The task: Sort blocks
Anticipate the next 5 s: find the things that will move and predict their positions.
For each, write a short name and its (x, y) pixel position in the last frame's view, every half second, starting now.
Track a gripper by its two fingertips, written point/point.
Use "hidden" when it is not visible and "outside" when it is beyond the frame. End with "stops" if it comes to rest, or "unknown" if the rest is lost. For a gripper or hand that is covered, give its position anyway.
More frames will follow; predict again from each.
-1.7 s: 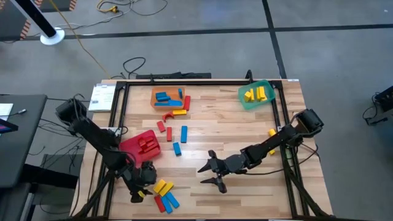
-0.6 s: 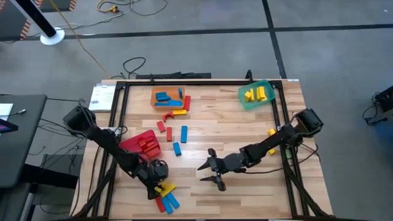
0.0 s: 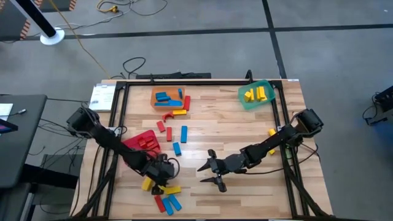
short yellow block: (147, 184) (147, 184) (147, 184) (147, 184) (148, 184) (148, 183) (153, 183) (167, 176) (182, 168) (188, 163) (190, 162)
robot's left gripper: (170, 174)/(169, 184) (159, 172)/(158, 184) (144, 182)/(147, 193) (143, 179)/(148, 189) (143, 179)/(149, 187) (143, 182)/(149, 190) (148, 182)/(150, 187) (165, 176)/(165, 182) (183, 164)/(183, 171) (188, 161)/(188, 167) (190, 159)/(190, 166)
robot's right gripper: (200, 182)/(198, 171) (201, 182)/(198, 171) (199, 178)/(197, 167) (200, 177)/(198, 167) (201, 179)/(198, 169) (201, 179)/(198, 169) (200, 179)/(198, 168) (197, 180)/(194, 169) (193, 172)/(191, 161) (191, 171)/(189, 158) (190, 167)/(189, 157)

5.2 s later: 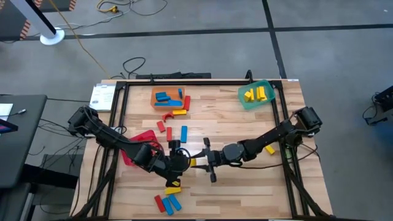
short yellow block: (191, 162) (207, 137) (223, 112) hidden hidden hidden hidden hidden hidden hidden (253, 94)
robot's left gripper: (190, 159)/(190, 165) (184, 150)/(184, 160) (166, 137)/(167, 147) (160, 137)/(161, 146) (159, 147)/(159, 157) (157, 159)/(155, 169) (153, 168)/(150, 178) (156, 177)/(152, 186) (161, 176)/(157, 186) (170, 142)/(171, 151) (167, 127)/(170, 135)
robot's right gripper: (190, 166)/(189, 159) (194, 156)/(194, 150) (215, 118)/(218, 113) (235, 92)/(238, 89) (240, 88)/(244, 85) (242, 92)/(246, 90) (252, 91)/(256, 89) (252, 95)/(259, 91) (247, 94)/(254, 90) (237, 103)/(244, 97) (230, 117)/(236, 109)

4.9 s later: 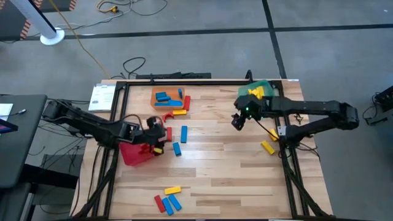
robot's left gripper: (168, 130)/(170, 139) (172, 133)/(173, 142) (166, 150)/(165, 159) (163, 160)/(160, 169) stops
robot's right gripper: (231, 116)/(237, 108) (208, 127)/(211, 118) (186, 143)/(186, 134) (171, 144)/(170, 135) (166, 130)/(166, 121) (171, 119)/(173, 111) (171, 118)/(172, 112) (173, 118)/(174, 115) (178, 120)/(179, 118) (170, 130)/(171, 121) (169, 127)/(170, 119)

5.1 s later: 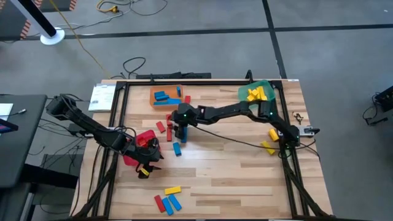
red arch block: (169, 120) (169, 121) (169, 121) (171, 122) (177, 127) (180, 129) (182, 130) (180, 134) (181, 136) (181, 136) (174, 137)
robot's left gripper: (164, 159)/(161, 169) (164, 159)/(162, 169) (164, 159)/(162, 169) (163, 157)/(161, 166) (165, 149)/(164, 159) (168, 135)/(169, 144) (172, 126)/(174, 134) (179, 133)/(180, 138) (182, 131)/(184, 136) (183, 134)/(184, 137) (177, 132)/(177, 135)
robot's right gripper: (169, 128)/(170, 120) (171, 127)/(172, 120) (170, 125)/(170, 122) (173, 129)/(173, 127) (178, 133)/(178, 132) (182, 137)/(182, 135) (184, 139)/(184, 137) (182, 143)/(181, 141) (183, 144)/(182, 142) (185, 144)/(184, 142) (190, 145)/(190, 141)

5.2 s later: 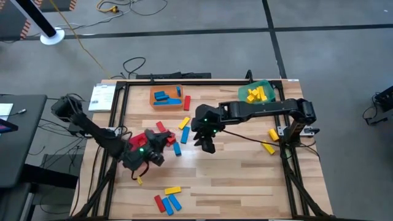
red arch block: (170, 138) hidden hidden (142, 141) (142, 141) (142, 142) (142, 142) hidden (141, 143) stops
robot's left gripper: (171, 133)/(172, 136) (155, 131)/(156, 136) (146, 145)/(147, 150) (138, 146)/(139, 151) (137, 145)/(139, 153) (143, 147)/(143, 156) (155, 155)/(153, 164) (171, 151)/(167, 159) (179, 147)/(174, 154) stops
robot's right gripper: (195, 147)/(194, 141) (202, 153)/(202, 146) (203, 155)/(202, 148) (206, 159)/(205, 152) (203, 165)/(202, 158) (189, 165)/(188, 159) (185, 156)/(185, 150) (194, 167)/(194, 160) (205, 183)/(204, 176) (210, 192)/(209, 185) (212, 194)/(210, 187)

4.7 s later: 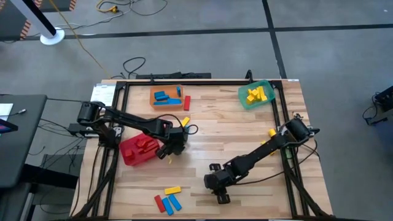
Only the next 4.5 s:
robot's left gripper: (180, 145)/(174, 150) (179, 146)/(173, 151) (178, 141)/(175, 144) (171, 111)/(169, 115) (165, 93)/(165, 97) (165, 92)/(165, 96) (166, 91)/(166, 97) (165, 93)/(166, 100) (170, 112)/(169, 120) (175, 143)/(171, 151)
robot's right gripper: (212, 194)/(210, 187) (211, 193)/(210, 186) (212, 193)/(211, 186) (214, 196)/(213, 189) (216, 197)/(215, 189) (215, 196)/(215, 189) (215, 195)/(214, 188) (209, 185)/(208, 178) (224, 163)/(225, 156) (254, 152)/(258, 146)

